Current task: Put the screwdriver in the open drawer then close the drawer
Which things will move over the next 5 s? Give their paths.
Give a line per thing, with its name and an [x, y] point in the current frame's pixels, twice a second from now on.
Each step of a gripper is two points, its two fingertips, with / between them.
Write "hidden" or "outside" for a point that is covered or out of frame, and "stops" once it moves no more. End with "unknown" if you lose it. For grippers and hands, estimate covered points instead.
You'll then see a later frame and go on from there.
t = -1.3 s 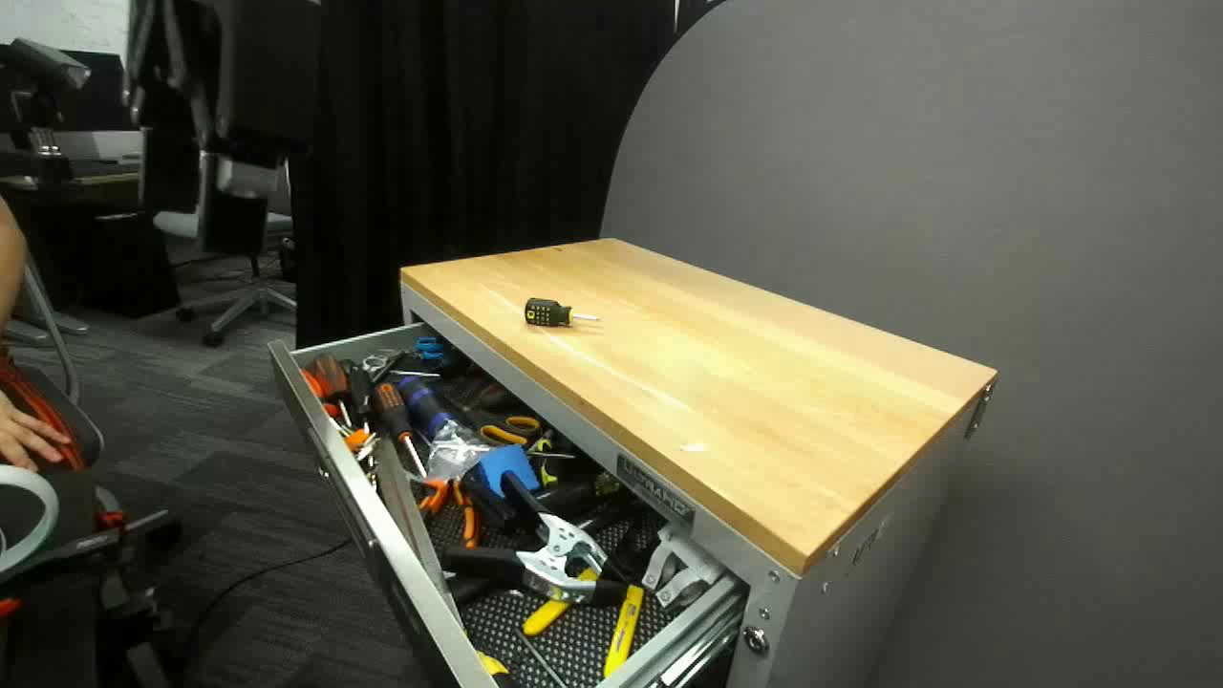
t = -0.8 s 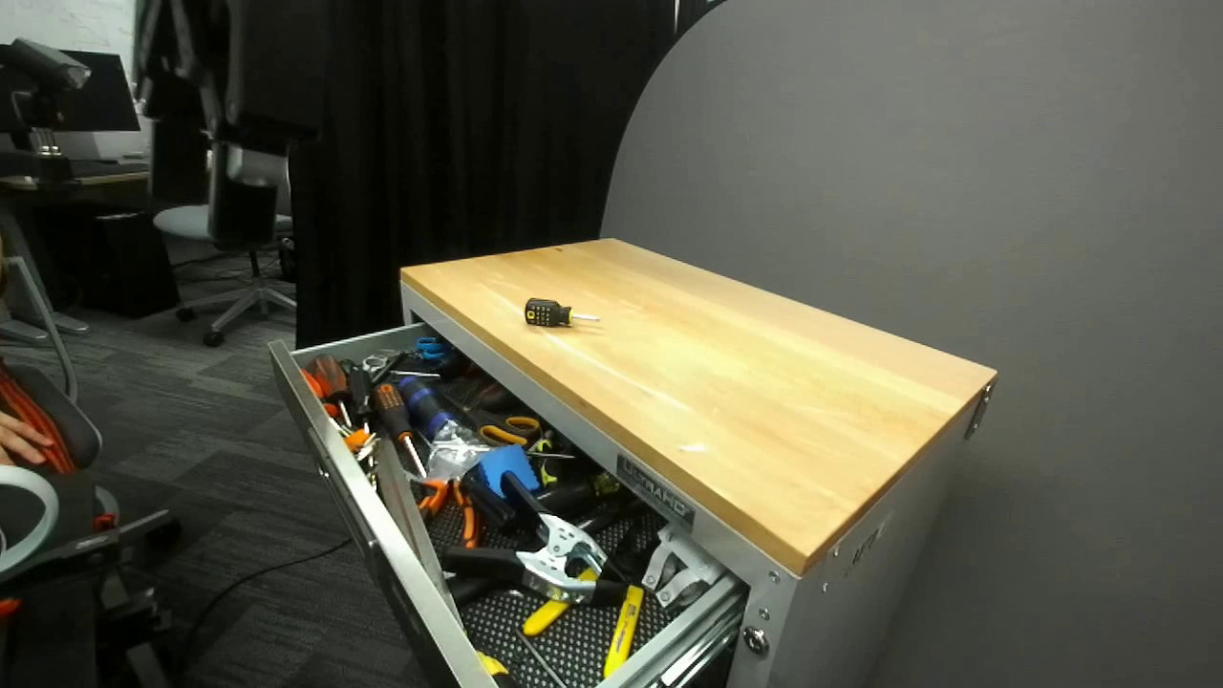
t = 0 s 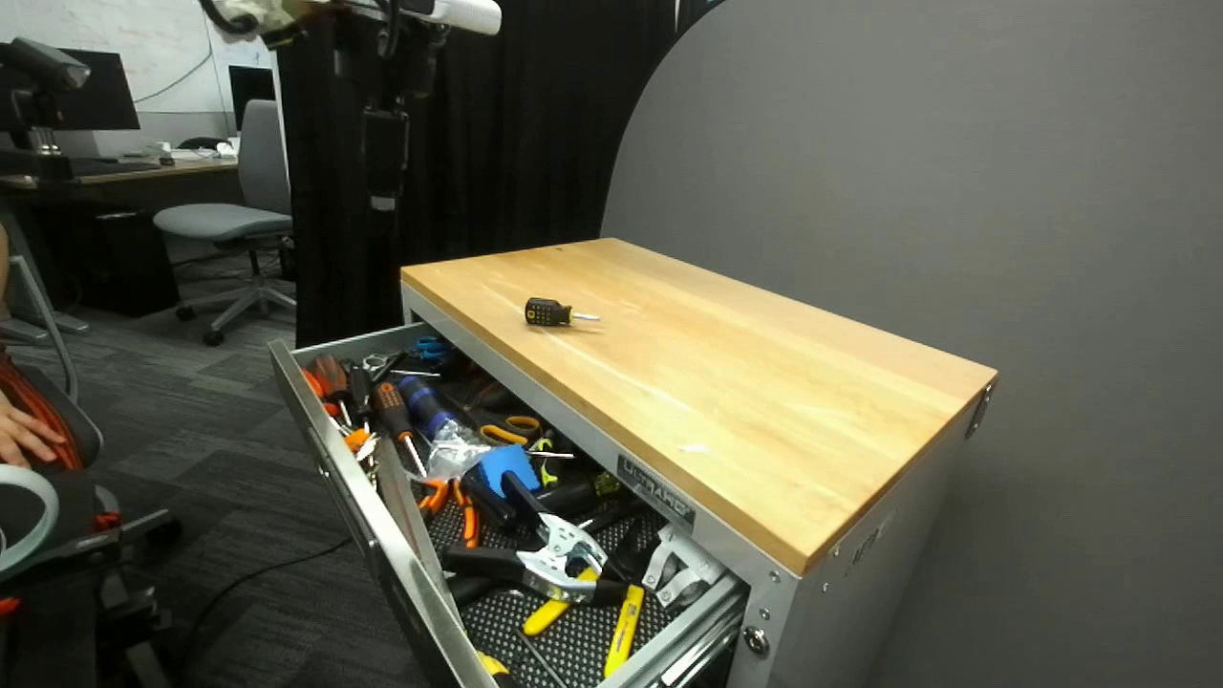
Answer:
stubby black screwdriver: [554, 313] [554, 313] [554, 313] [551, 315] [507, 343] [462, 371] [440, 399] [430, 426] [420, 453] [432, 454] [455, 441]
metal tool drawer: [487, 512] [487, 512] [487, 512] [487, 512] [487, 512] [487, 512] [487, 512] [487, 512] [487, 512] [498, 508] [519, 500]
gripper: [389, 236]/[392, 207] [503, 274]/[509, 245] [562, 309]/[567, 283] [560, 331]/[563, 319] [527, 337]/[525, 327] [471, 360]/[461, 350] [429, 400]/[400, 370] [306, 515]/[272, 449] [279, 550]/[273, 516] [345, 519]/[346, 513] [370, 503]/[372, 498]

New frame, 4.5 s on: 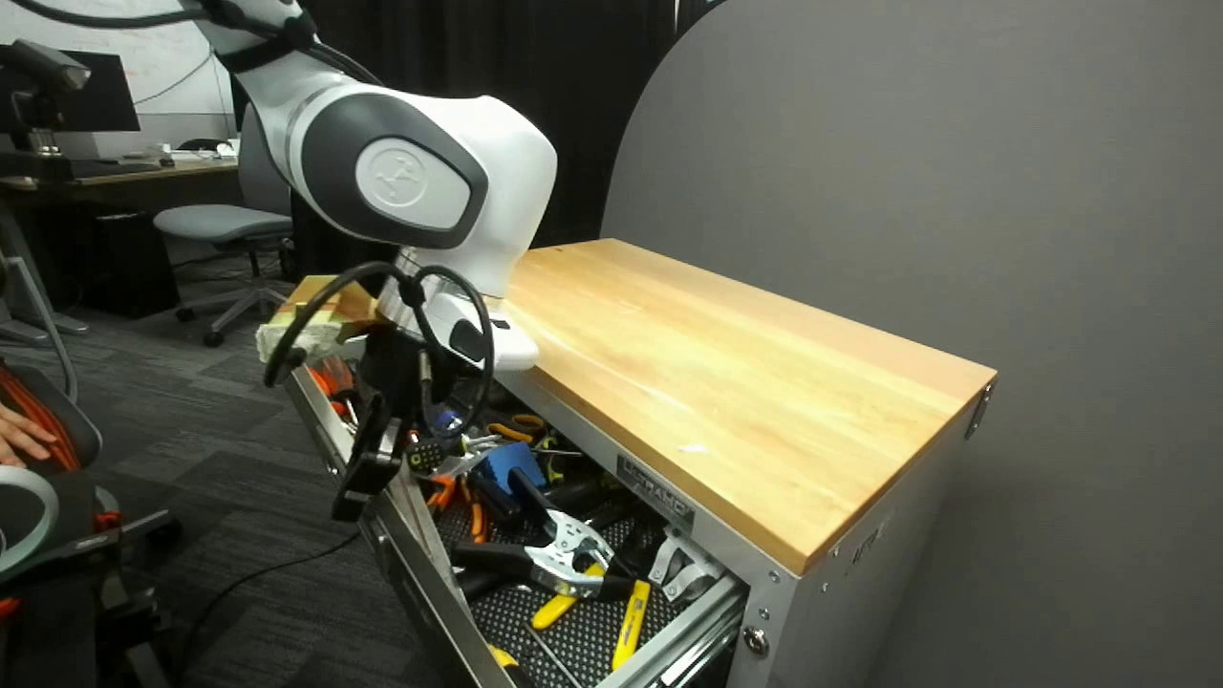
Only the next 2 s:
stubby black screwdriver: [430, 455] [455, 441] hidden hidden hidden
metal tool drawer: [497, 508] [517, 500] [539, 493] [552, 490] [564, 487]
gripper: [344, 519]/[345, 514] [368, 506]/[370, 501] [433, 466]/[434, 461] [489, 458]/[490, 454] [491, 463]/[493, 458]

